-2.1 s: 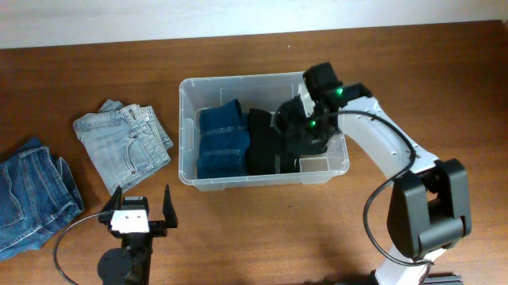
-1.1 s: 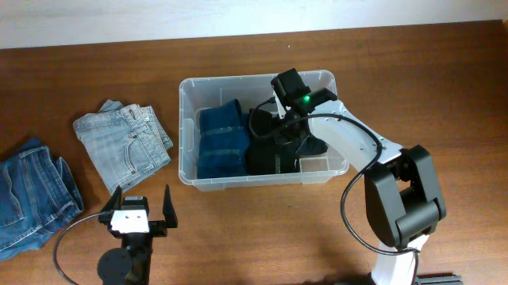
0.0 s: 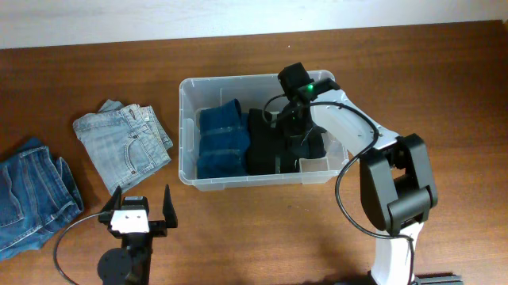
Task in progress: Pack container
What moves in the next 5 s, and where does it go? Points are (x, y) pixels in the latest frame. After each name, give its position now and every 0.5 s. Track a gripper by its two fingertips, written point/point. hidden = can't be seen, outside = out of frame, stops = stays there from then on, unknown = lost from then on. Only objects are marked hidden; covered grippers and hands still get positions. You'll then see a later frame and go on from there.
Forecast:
robot's left gripper: (120, 187)/(165, 187) (120, 187)/(165, 187) (120, 187)/(165, 187) (120, 187)/(165, 187) (120, 187)/(165, 187) (121, 187)/(166, 187) (97, 157)/(149, 156) (100, 134)/(146, 128) (94, 144)/(134, 128) (87, 143)/(125, 124) (89, 155)/(121, 132)
robot's right gripper: (300, 132)/(301, 132) (298, 106)/(313, 104) (356, 117)/(388, 114) (441, 204)/(505, 200) (451, 214)/outside stops

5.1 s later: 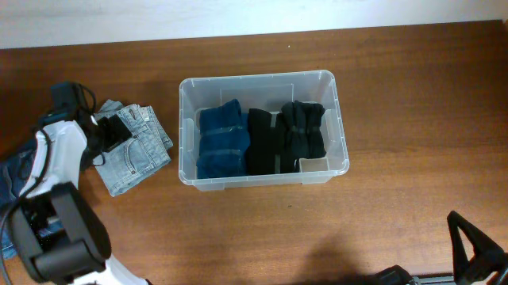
light blue folded jeans: (124, 145) (124, 145) (124, 145) (124, 145) (124, 145) (126, 144) (131, 142) (135, 140) stops
robot's left gripper: (91, 158)/(123, 135) (95, 167)/(125, 145) (90, 164)/(122, 143) (92, 162)/(124, 143) (94, 162)/(126, 142) (98, 157)/(128, 139) (105, 150)/(123, 137) (108, 150)/(129, 134) (109, 151)/(136, 136) (115, 147)/(126, 141) (117, 144)/(122, 142)

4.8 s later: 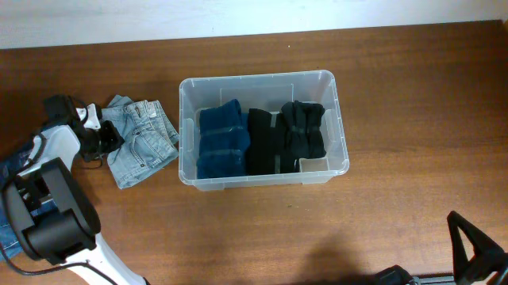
light blue folded jeans: (137, 140) (135, 141) (122, 116) (187, 69) (283, 69) (308, 91) (312, 112) (308, 125) (298, 129) (294, 131) (294, 131)
robot's left gripper: (118, 145)/(123, 142) (114, 143)/(119, 139) (91, 113)/(98, 110) (159, 49)/(167, 47) (271, 56)/(279, 55) (300, 84)/(307, 83) (297, 101)/(303, 100) (284, 117)/(290, 116) (265, 119)/(299, 114) (267, 96)/(291, 97) (293, 102)/(293, 102)

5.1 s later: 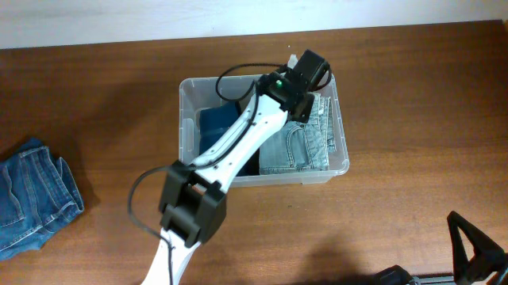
robot's left gripper: (290, 106)/(290, 106) (282, 107)/(282, 107) (305, 128)/(305, 128) (317, 151)/(317, 151) (312, 148)/(312, 148) (309, 149)/(309, 149) (225, 81)/(225, 81) (119, 73)/(119, 73) (9, 165)/(9, 165) (7, 213)/(7, 213) (7, 211)/(7, 211)

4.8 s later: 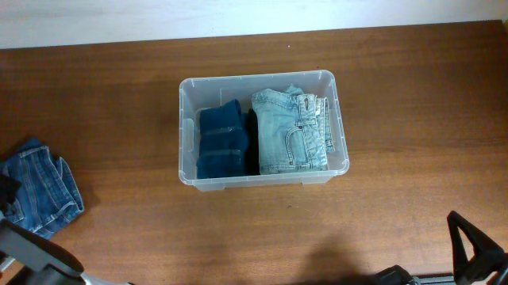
dark blue folded jeans: (29, 199) (29, 199) (43, 177) (82, 146) (85, 145) (85, 145) (86, 146) (87, 147) (90, 151) stops
robot's left gripper: (1, 209)/(1, 209) (20, 213)/(20, 213) (38, 187)/(38, 187) (88, 154)/(88, 154) (94, 151)/(94, 151) (104, 121)/(104, 121) (114, 121)/(114, 121) (123, 148)/(123, 148) (113, 150)/(113, 150) (51, 161)/(63, 150) (25, 183)/(55, 150)

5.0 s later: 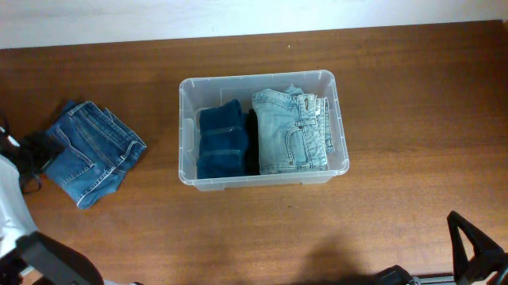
dark blue folded jeans: (91, 153) (91, 153) (91, 153) (91, 153) (94, 154) (97, 156) (77, 130) (161, 90) (216, 74) (225, 94) (234, 114)
robot's left gripper: (25, 183)/(55, 150) (39, 186)/(66, 156) (50, 187)/(76, 159) (56, 181)/(78, 157) (69, 168)/(74, 162) (71, 169)/(73, 167) (54, 123)/(58, 120) (132, 58)/(137, 56) (221, 70)/(225, 70) (237, 90)/(241, 89) (228, 111)/(232, 110)

